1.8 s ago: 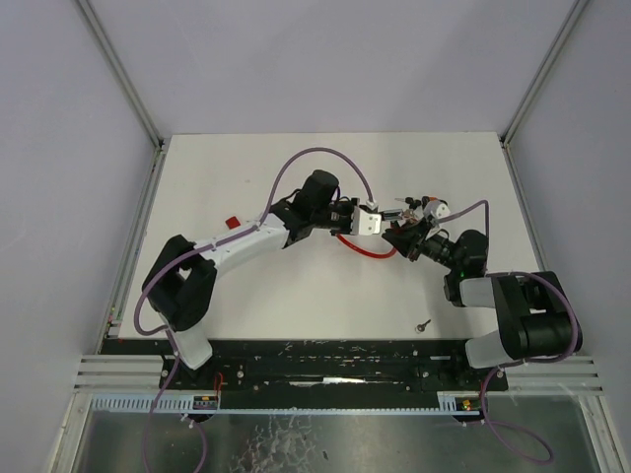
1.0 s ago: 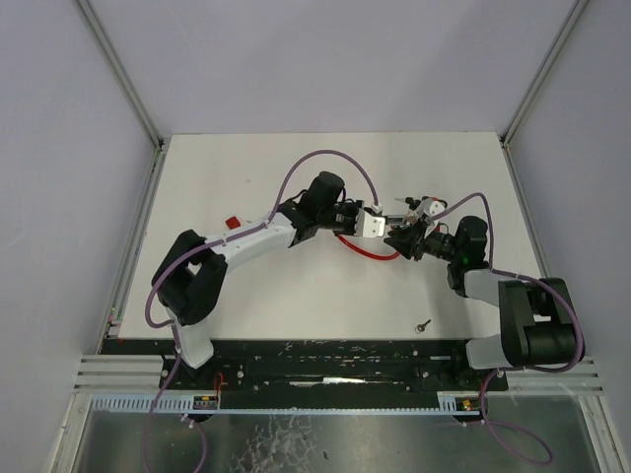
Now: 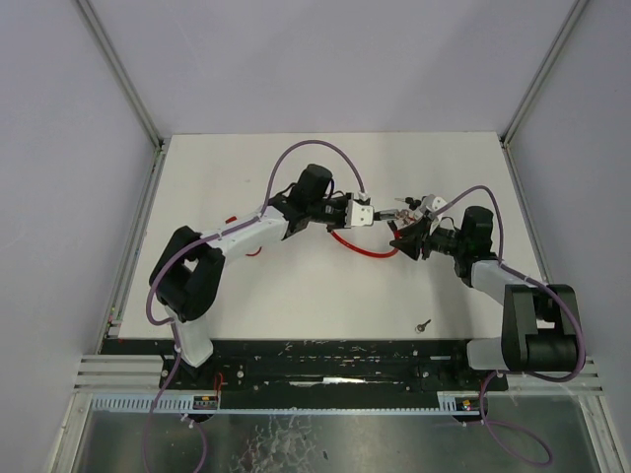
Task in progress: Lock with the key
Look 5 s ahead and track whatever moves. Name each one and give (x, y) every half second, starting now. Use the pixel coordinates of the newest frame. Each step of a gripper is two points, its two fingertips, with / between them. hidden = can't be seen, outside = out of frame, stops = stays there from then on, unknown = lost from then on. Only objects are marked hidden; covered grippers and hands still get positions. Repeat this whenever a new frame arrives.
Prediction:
red cable lock with chrome barrel: (365, 234) (364, 233) (363, 233) (364, 228) (365, 228) (368, 225) (369, 223) (373, 223) (368, 228) stops
silver keys on a ring: (404, 215) (403, 213) (402, 212) (401, 204) (402, 205) (407, 203) (411, 200) (407, 195) (399, 201) (397, 205) (402, 211)
robot's left gripper: (363, 219)/(362, 222) (364, 220)/(363, 223) (364, 220)/(364, 223) (363, 218)/(363, 221) (366, 220)/(365, 223) (371, 215)/(370, 218) (369, 215)/(369, 217) (373, 210)/(373, 213) (363, 221)/(363, 225) (359, 214)/(359, 218) (368, 219)/(367, 223)
robot's right gripper: (391, 241)/(395, 232) (388, 236)/(389, 233) (386, 234)/(387, 232) (384, 232)/(386, 229) (386, 233)/(388, 230) (392, 227)/(394, 225) (391, 227)/(393, 224) (398, 224)/(400, 221) (389, 231)/(391, 229) (383, 230)/(385, 228) (390, 236)/(393, 228)

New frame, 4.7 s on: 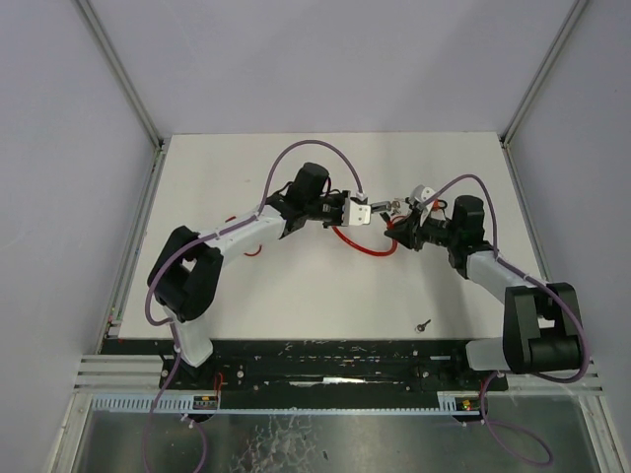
silver keys on a ring: (396, 206) (406, 215) (408, 218) (408, 218) (408, 219) stops
robot's right gripper: (384, 232)/(386, 228) (394, 241)/(399, 226) (418, 243)/(425, 222) (421, 217)/(421, 197) (412, 222)/(411, 207) (409, 222)/(408, 208) (408, 221)/(406, 212) stops

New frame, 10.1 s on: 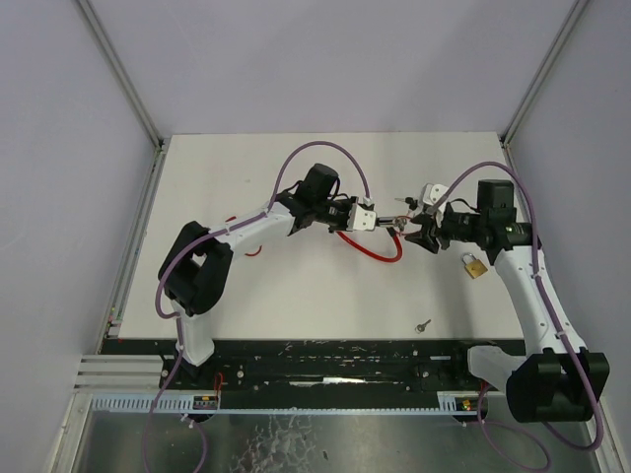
robot's left gripper: (365, 223)/(365, 227) (365, 223)/(365, 227) (365, 223)/(365, 227) (364, 226)/(363, 229) (368, 229)/(367, 232) (367, 228)/(364, 240) (367, 226)/(365, 245) (376, 223)/(375, 234) (381, 225)/(380, 232) stops
robot's right gripper: (406, 237)/(411, 221) (402, 228)/(406, 215) (402, 222)/(403, 220) (400, 224)/(400, 224) stops

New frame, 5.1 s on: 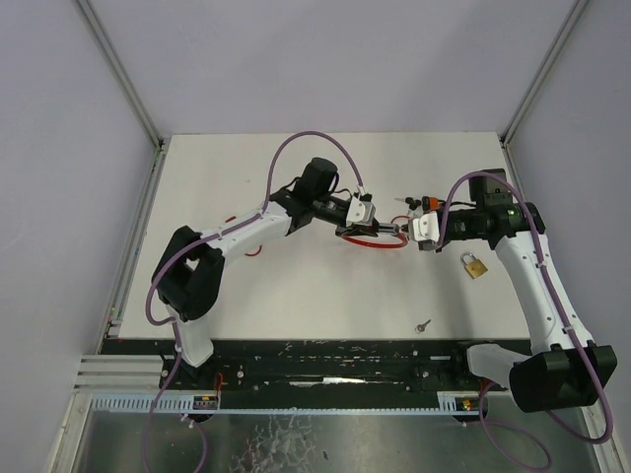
red cable lock with chrome barrel: (373, 236) (371, 236) (371, 234) (367, 230) (346, 212) (328, 195) (318, 187) (312, 185) (308, 189) (307, 195) (307, 195)
silver keys on a ring: (406, 230) (400, 230) (403, 232) (409, 233) (408, 232) (401, 229) (396, 227) (394, 228) (394, 228) (393, 228) (397, 220)
robot's left gripper: (379, 228)/(378, 234) (375, 226)/(373, 233) (375, 226)/(374, 233) (366, 225)/(365, 232) (350, 213)/(351, 219) (323, 172)/(325, 175) (310, 162)/(312, 163) (293, 162)/(297, 161) (275, 166)/(285, 162) (269, 167)/(283, 164) (352, 183)/(357, 201)
robot's right gripper: (402, 227)/(402, 227) (400, 227)/(400, 227) (406, 228)/(406, 228) (415, 230)/(415, 230) (407, 228)/(407, 228) (404, 222)/(404, 222) (398, 223)/(398, 223) (398, 223)/(398, 223) (398, 223)/(398, 223) (397, 222)/(397, 222) (400, 216)/(400, 216)

